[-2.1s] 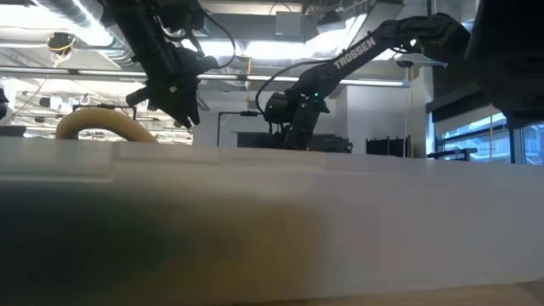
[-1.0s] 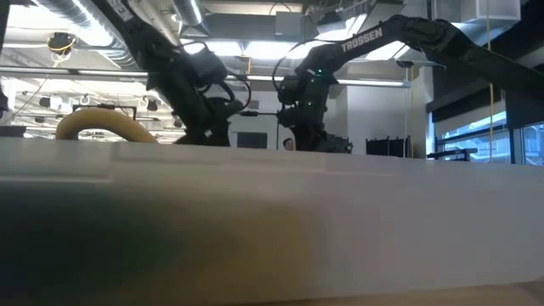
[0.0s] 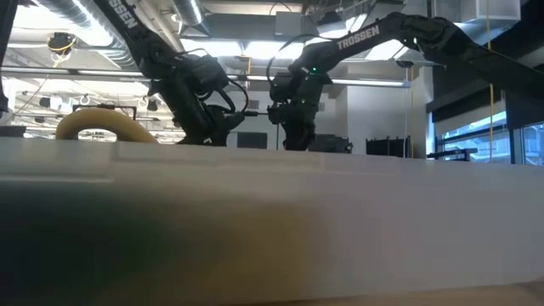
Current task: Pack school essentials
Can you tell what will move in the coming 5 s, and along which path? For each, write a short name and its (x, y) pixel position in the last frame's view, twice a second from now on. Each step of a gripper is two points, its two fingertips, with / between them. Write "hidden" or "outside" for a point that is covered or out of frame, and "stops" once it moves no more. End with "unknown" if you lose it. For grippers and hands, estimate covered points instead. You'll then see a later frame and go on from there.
robot's right gripper: (286, 158)/(290, 161) (292, 161)/(299, 164) (288, 160)/(300, 164) (276, 161)/(288, 164) (270, 178)/(281, 181) (268, 189)/(280, 191) (273, 188)/(285, 192) (266, 186)/(278, 191) (274, 187)/(287, 192) (295, 188)/(301, 189) (288, 187)/(283, 187)

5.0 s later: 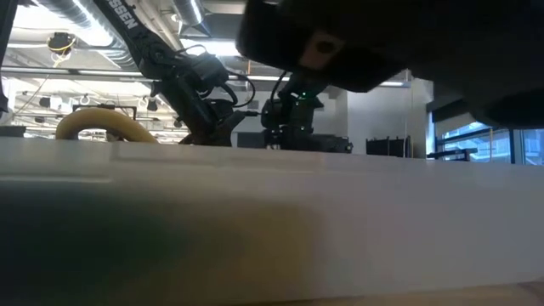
translucent white plastic bin: (270, 219) (262, 219) (251, 218) stops
robot's left gripper: (229, 164)/(234, 163) (229, 164)/(234, 163) (229, 164)/(234, 163) (229, 164)/(234, 163) (229, 164)/(234, 163) (240, 156)/(244, 155) (253, 137)/(257, 136) (269, 157)/(274, 155) (274, 172)/(278, 171) stops
robot's right gripper: (288, 187)/(283, 187) (270, 184)/(267, 185) (273, 185)/(270, 185) (270, 183)/(266, 184) (278, 188)/(278, 189) (292, 170)/(291, 171) (304, 120)/(304, 123) (317, 78)/(317, 81) (329, 54)/(328, 56) stops

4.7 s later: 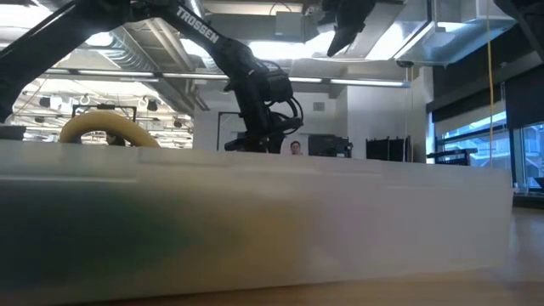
robot's left gripper: (270, 172)/(277, 170) (273, 172)/(280, 170) (277, 171)/(285, 168) (271, 173)/(287, 167) (270, 190)/(286, 184) (270, 194)/(285, 188) (276, 194)/(292, 187) (282, 185)/(295, 178) (274, 180)/(287, 175) (276, 186)/(287, 180) (273, 192)/(284, 186)

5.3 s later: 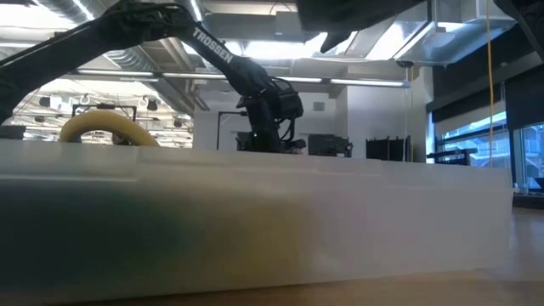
robot's left gripper: (273, 191)/(285, 185) (268, 194)/(282, 190) (267, 194)/(281, 189) (267, 195)/(277, 192) (267, 195)/(273, 193) (256, 195)/(263, 194) (276, 178)/(282, 176) (281, 178)/(288, 176) (285, 178)/(292, 175) (274, 182)/(285, 178) (276, 193)/(287, 189)

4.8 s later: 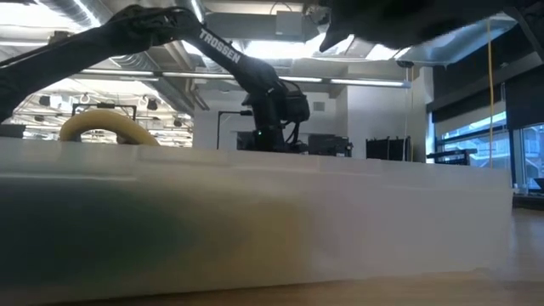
robot's left gripper: (273, 193)/(285, 189) (273, 193)/(284, 189) (276, 192)/(286, 188) (272, 194)/(281, 192) (268, 194)/(277, 193) (271, 188)/(281, 186) (273, 184)/(282, 182) (273, 193)/(280, 191) (271, 193)/(277, 192) (271, 194)/(276, 193) (261, 195)/(270, 195)

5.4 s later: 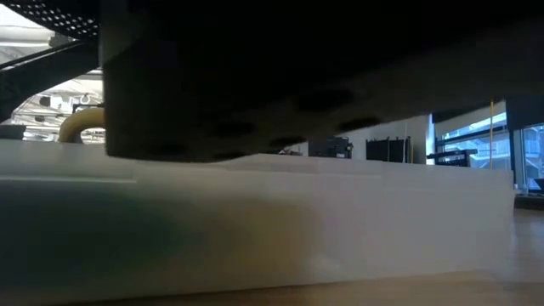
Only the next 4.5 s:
robot's left gripper: (263, 196)/(271, 195) (264, 197)/(272, 195) (264, 197)/(271, 196) (265, 197)/(271, 196) (263, 197)/(268, 196) (268, 196)/(273, 195) (270, 194)/(275, 193) (267, 194)/(273, 193) (266, 186)/(271, 185) (248, 167)/(256, 166)

